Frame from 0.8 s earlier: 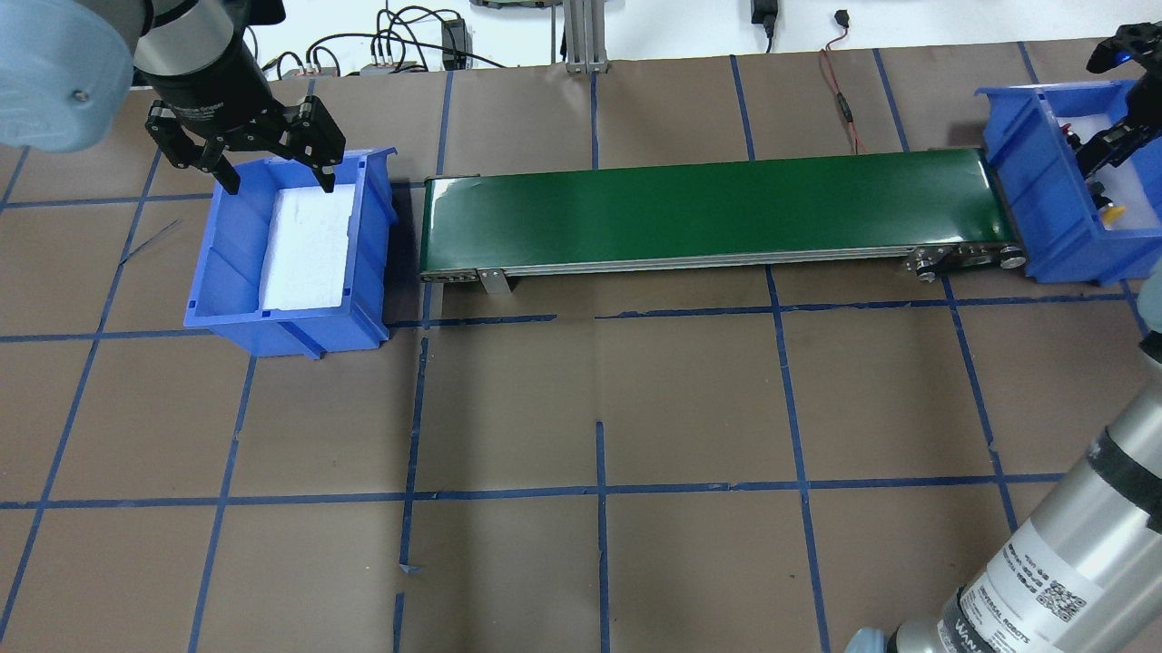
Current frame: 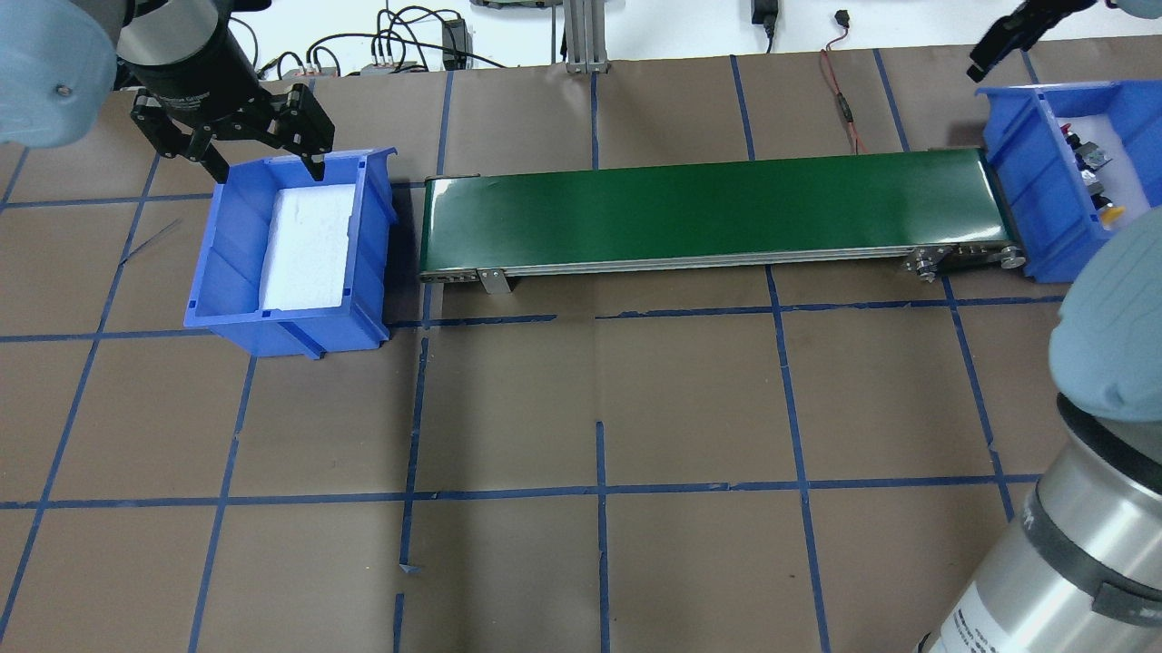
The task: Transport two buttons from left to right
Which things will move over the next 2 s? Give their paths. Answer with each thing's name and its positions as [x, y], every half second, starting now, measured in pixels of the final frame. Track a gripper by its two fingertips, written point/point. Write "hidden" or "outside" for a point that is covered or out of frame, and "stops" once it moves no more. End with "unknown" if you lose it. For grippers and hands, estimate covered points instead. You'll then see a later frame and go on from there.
robot's right gripper: [985, 74]/[1029, 45] [826, 68]/[896, 53] [797, 109]/[877, 102] [797, 139]/[883, 132] [804, 144]/[892, 137]

